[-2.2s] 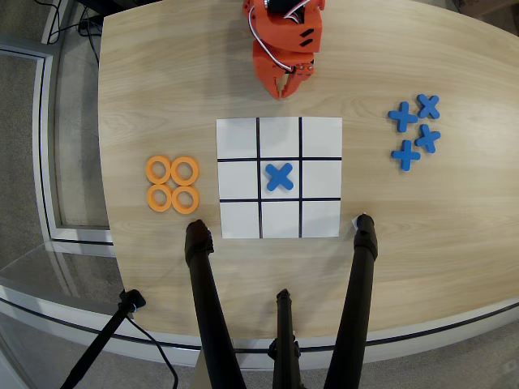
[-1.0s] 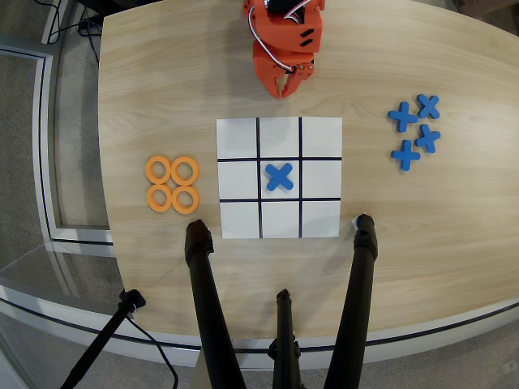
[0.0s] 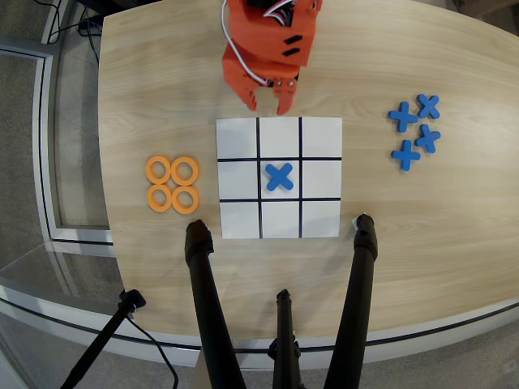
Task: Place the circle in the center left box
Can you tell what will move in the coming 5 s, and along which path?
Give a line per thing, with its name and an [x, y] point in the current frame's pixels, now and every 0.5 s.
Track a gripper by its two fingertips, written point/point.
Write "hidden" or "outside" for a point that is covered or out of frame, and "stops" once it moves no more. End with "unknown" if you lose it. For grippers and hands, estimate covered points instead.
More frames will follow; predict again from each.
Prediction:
gripper: [259, 108]/[273, 111] [222, 157]/[239, 164] [196, 170]/[210, 178] [191, 172]/[204, 179] [196, 165]/[209, 171] [198, 162]/[200, 163] [211, 159]/[211, 159] [261, 167]/[261, 167] [292, 151]/[294, 151] [229, 153]/[256, 162] [199, 169]/[223, 180]

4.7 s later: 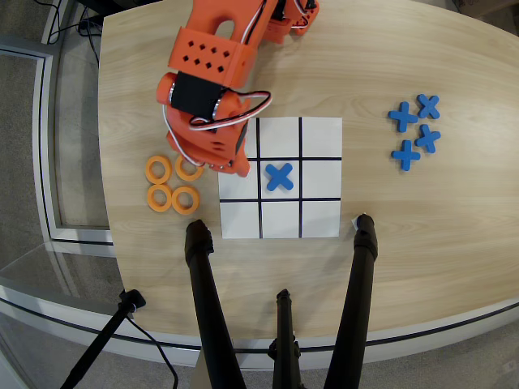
orange ring: [189, 165] [189, 165] hidden hidden [185, 170] [182, 168] hidden hidden [333, 141] [342, 152] [334, 162]
gripper: [211, 162]/[237, 172] [198, 169]/[221, 180] [185, 175]/[207, 186] [186, 169]/[207, 179] [190, 167]/[211, 177] [192, 165]/[199, 168] [194, 161]/[196, 162] [220, 149]/[222, 150] [304, 148]/[307, 148] [353, 160]/[356, 160] [333, 170]/[335, 170]

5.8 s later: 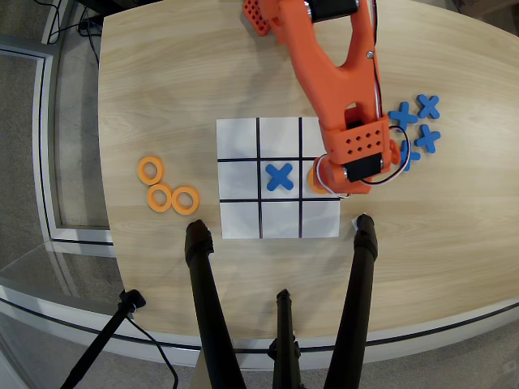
gripper: [331, 177]/[336, 177] [328, 192]/[340, 194] [304, 121]/[318, 122] [281, 90]/[291, 91] [234, 73]/[234, 73] [209, 19]/[209, 19] stops

